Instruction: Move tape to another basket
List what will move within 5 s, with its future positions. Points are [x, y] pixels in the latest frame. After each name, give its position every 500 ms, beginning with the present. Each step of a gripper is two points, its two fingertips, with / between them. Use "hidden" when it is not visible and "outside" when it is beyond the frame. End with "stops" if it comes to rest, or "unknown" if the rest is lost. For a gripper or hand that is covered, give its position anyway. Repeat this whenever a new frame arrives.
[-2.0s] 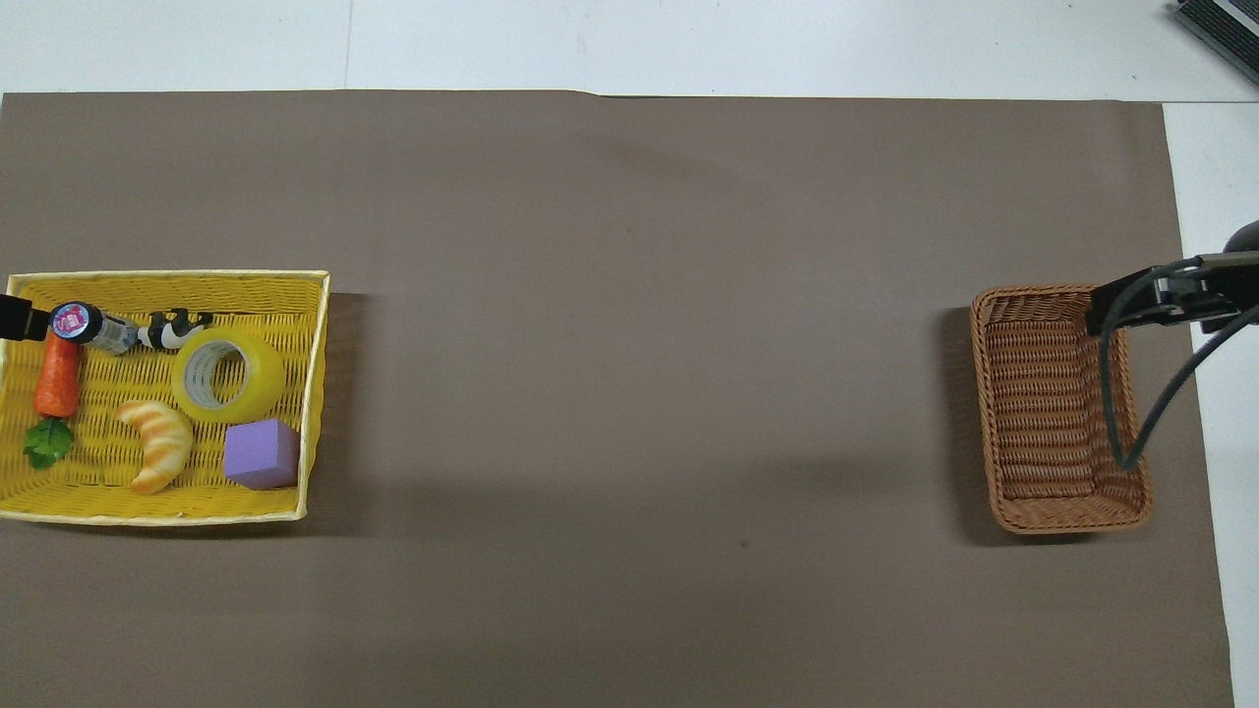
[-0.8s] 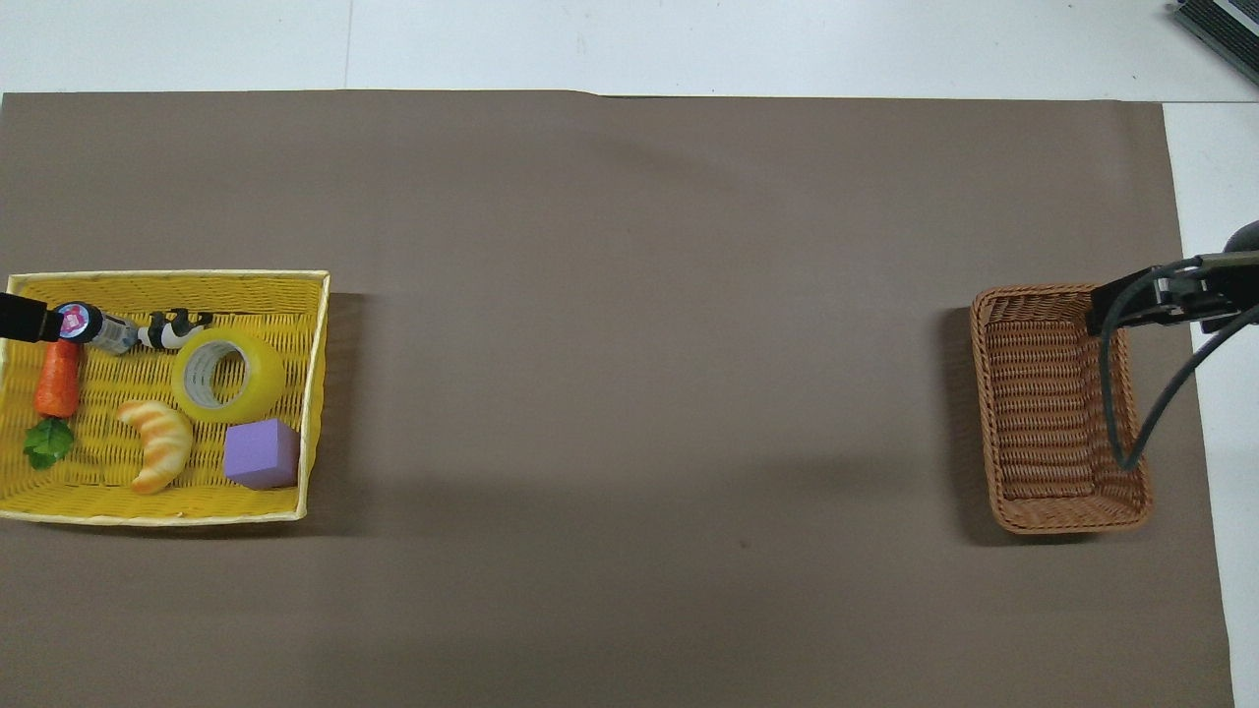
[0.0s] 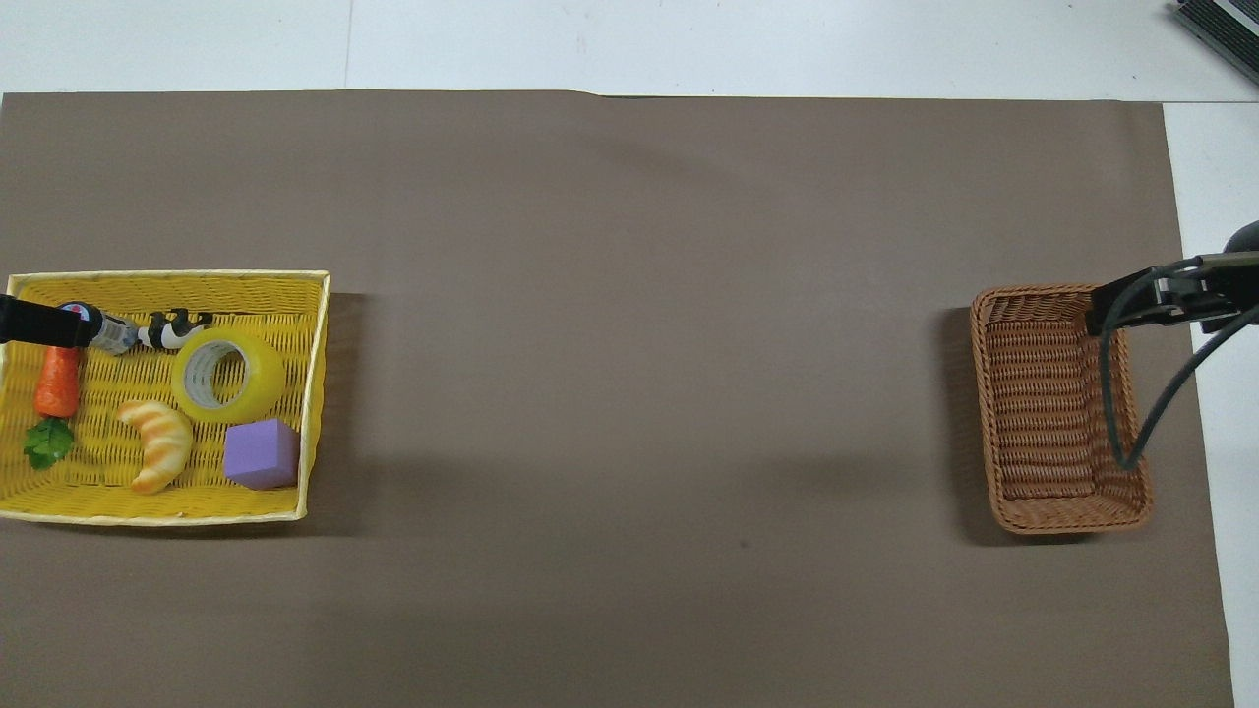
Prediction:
yellow tape roll: [228, 374] [228, 374] [228, 374] [228, 374] [228, 374] [235, 378] [236, 372] [372, 368] [499, 367] [582, 380] [604, 384]
robot's left gripper: [74, 331]/outside [97, 345]/[3, 326] [161, 359]/[88, 330] [203, 364]/[142, 334] [219, 373]/[176, 353] [204, 367]/[191, 360] [190, 357]/[175, 351] [337, 362]/[320, 359] [467, 367]/[450, 369] [549, 382]/[531, 385] [571, 387]/[554, 391]
robot's right gripper: [1205, 319]/[1097, 322] [1204, 319]/[1096, 322] [1195, 318]/[1087, 322] [1187, 315]/[1080, 320] [1163, 327]/[1059, 332] [1125, 318]/[1025, 324] [1065, 320]/[978, 325] [976, 335]/[900, 339] [846, 349]/[776, 352] [759, 328]/[694, 323] [715, 337]/[650, 334]

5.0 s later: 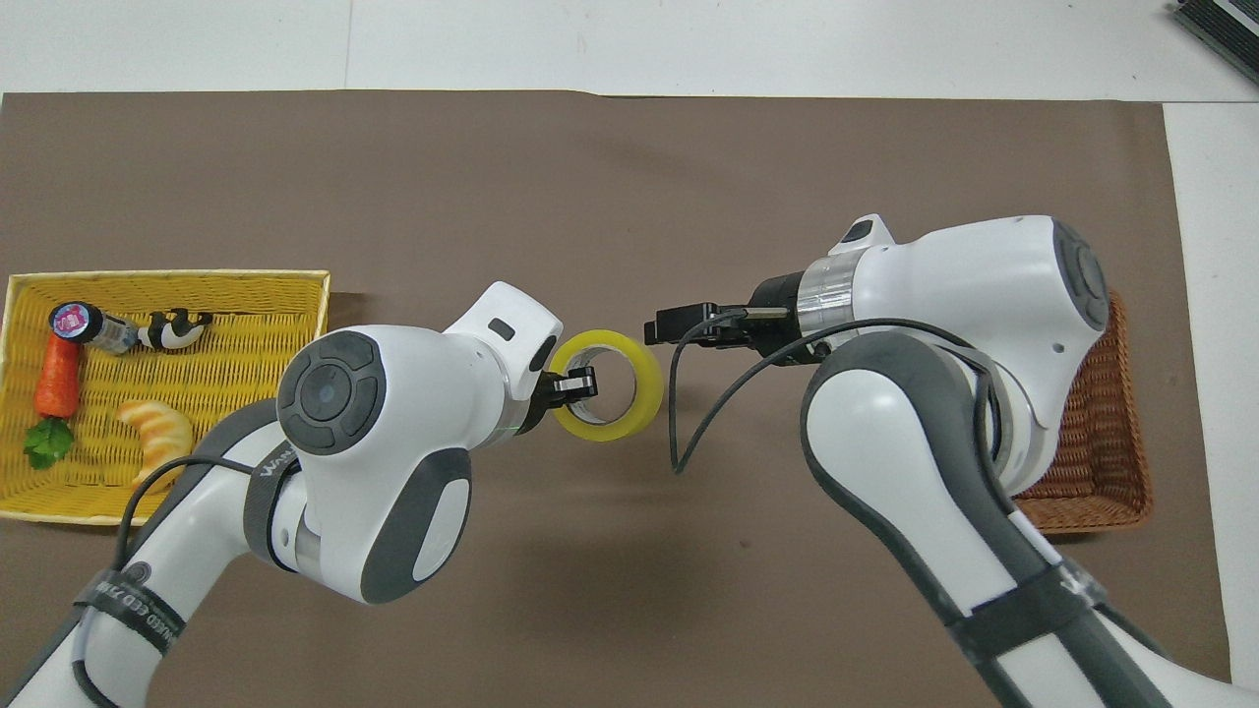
yellow tape roll: [604, 384] [604, 384] [605, 376] [611, 349] [613, 341] [614, 334] [663, 347] [801, 317] [902, 293] [1046, 327] [1066, 341]
robot's left gripper: [571, 387]/[554, 391] [572, 387]/[555, 390] [573, 381]/[556, 385] [577, 352]/[560, 356] [581, 341]/[560, 346] [594, 320]/[522, 339] [527, 318]/[448, 335] [380, 327]/[292, 325] [136, 363]/[26, 344] [65, 365]/outside [66, 352]/outside
robot's right gripper: [717, 337]/[653, 334] [692, 339]/[627, 337] [672, 341]/[606, 339] [652, 342]/[611, 340] [633, 339]/[633, 339] [634, 337]/[634, 337] [672, 359]/[672, 359] [817, 329]/[817, 329] [970, 298]/[970, 298] [1085, 338]/[1085, 338] [1125, 382]/[1125, 382]

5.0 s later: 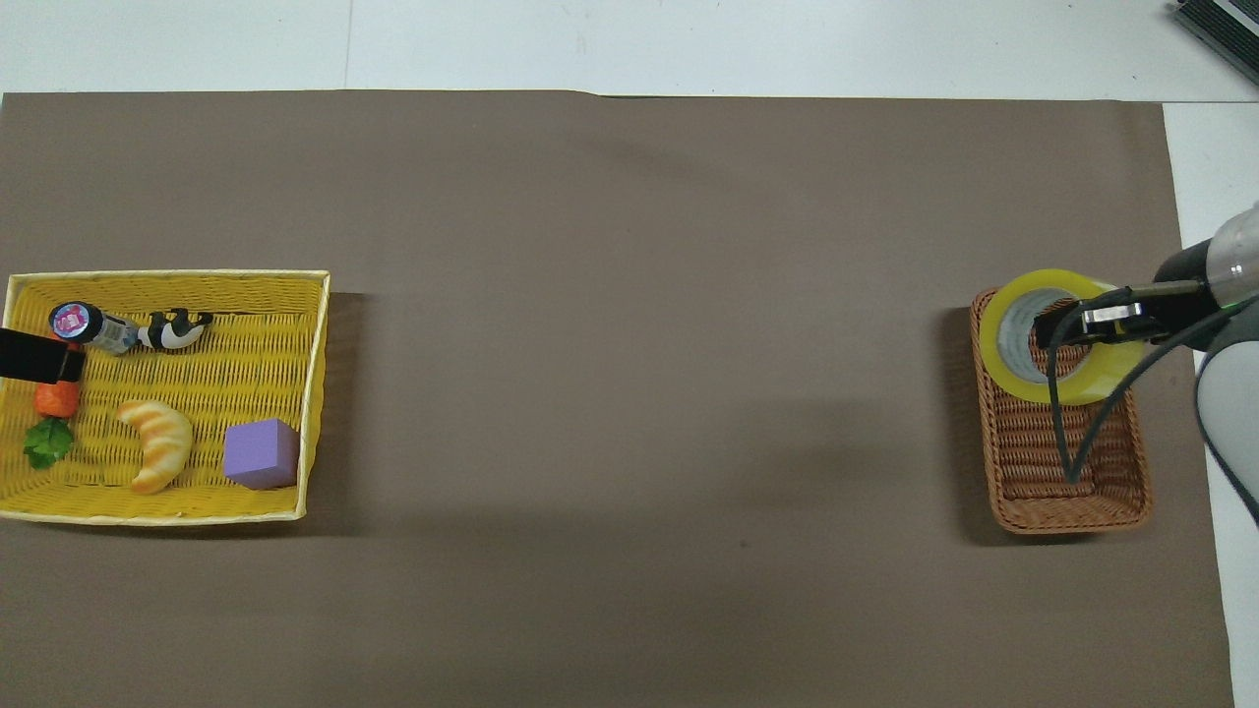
yellow tape roll: [1064, 336] [1094, 407] [1084, 412] [1067, 422] [1078, 409] [1080, 408] [1071, 413] [1063, 422] [1064, 433] [1067, 466] [1068, 482]
robot's right gripper: [1125, 381]/[1125, 381] [1119, 409]/[1119, 409] [1103, 410]/[1103, 410] [1103, 421]/[1076, 423] [1168, 396]/[1089, 404] [1165, 398]/[1086, 406] [1146, 409]/[1071, 415] [1142, 422]/[1073, 430] [1128, 424]/[1065, 433] [1156, 407]/[1090, 425] [1155, 354]/[1076, 369]

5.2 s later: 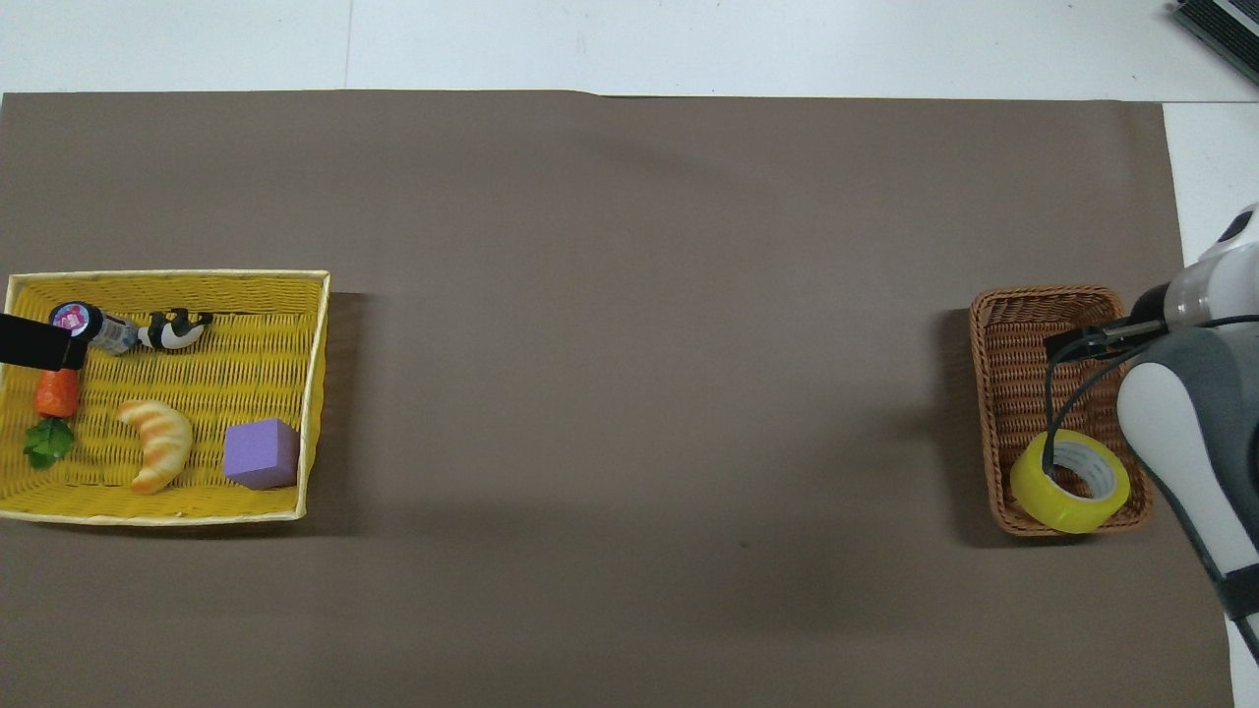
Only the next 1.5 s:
robot's right gripper: [1140, 337]/[1055, 350] [1203, 309]/[1097, 327] [1202, 328]/[1090, 338] [1214, 332]/[1102, 335]

